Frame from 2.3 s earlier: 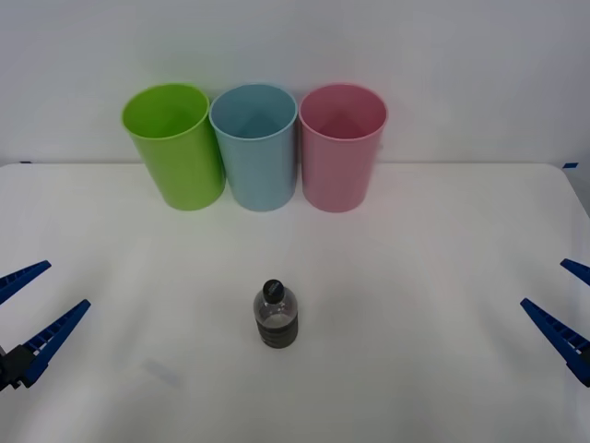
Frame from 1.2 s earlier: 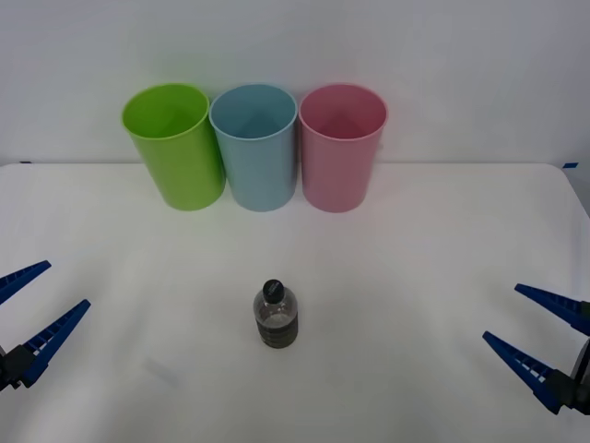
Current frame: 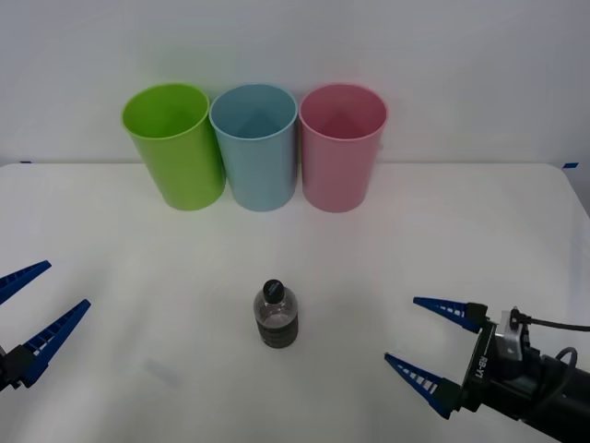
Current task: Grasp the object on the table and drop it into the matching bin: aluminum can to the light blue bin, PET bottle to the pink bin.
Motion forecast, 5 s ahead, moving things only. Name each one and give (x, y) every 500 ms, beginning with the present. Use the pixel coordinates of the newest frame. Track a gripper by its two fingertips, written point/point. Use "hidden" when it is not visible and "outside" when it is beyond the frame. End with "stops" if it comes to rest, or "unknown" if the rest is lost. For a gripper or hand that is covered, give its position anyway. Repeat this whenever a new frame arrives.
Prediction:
PET bottle with black cap: (276, 316) (276, 316) (276, 316) (276, 316) (276, 316) (276, 316) (276, 316) (276, 316) (275, 316) (276, 311) (293, 289)
robot's right gripper: (389, 352)/(415, 301) (349, 349)/(378, 298) (318, 346)/(349, 296) (293, 342)/(327, 294) (269, 338)/(307, 292) (253, 330)/(291, 288) (246, 331)/(285, 288) (242, 331)/(281, 289) (251, 321)/(272, 298) (257, 313)/(267, 302) (270, 288)/(281, 278)

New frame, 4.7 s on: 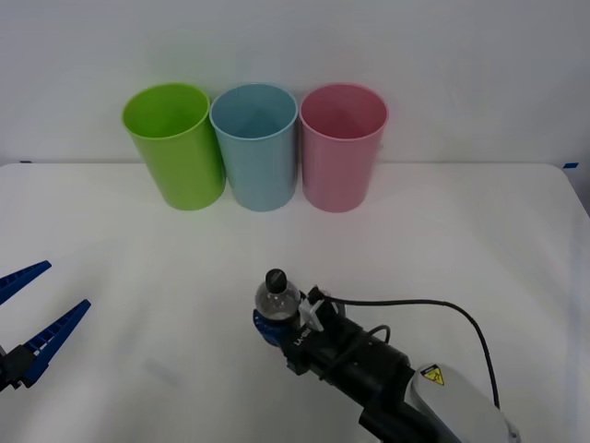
PET bottle with black cap: (277, 308) (306, 273) (341, 235) (375, 194) (405, 150) (411, 111) (394, 85) (373, 68) (354, 59) (347, 53) (347, 52)
robot's right gripper: (259, 305)/(270, 294) (284, 269)/(296, 259) (318, 228)/(330, 218) (350, 188)/(363, 178) (374, 147)/(386, 137) (386, 107)/(398, 99) (363, 82)/(375, 76) (345, 66)/(357, 61) (328, 54)/(340, 50) (323, 50)/(335, 46) (325, 50)/(337, 45)

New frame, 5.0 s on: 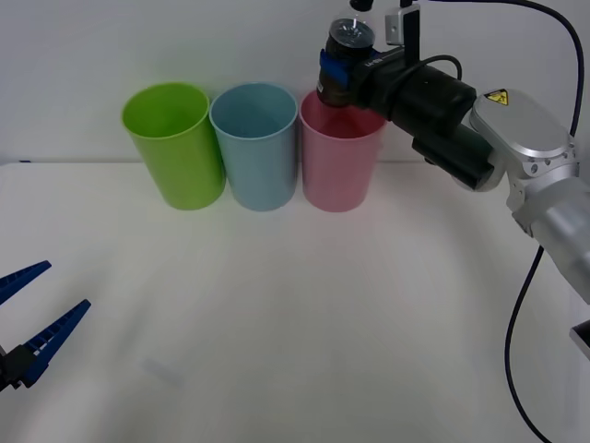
PET bottle with black cap: (347, 52) (346, 57) (341, 159) hidden hidden hidden hidden hidden hidden hidden hidden
robot's right gripper: (325, 50)/(337, 45) (319, 53)/(345, 43) (320, 69)/(363, 48) (344, 101)/(385, 74) (372, 150)/(411, 118) (401, 205)/(441, 168) (431, 260)/(471, 222) (462, 290)/(506, 250) (485, 309)/(529, 263) (513, 328)/(548, 279) (522, 342)/(553, 291)

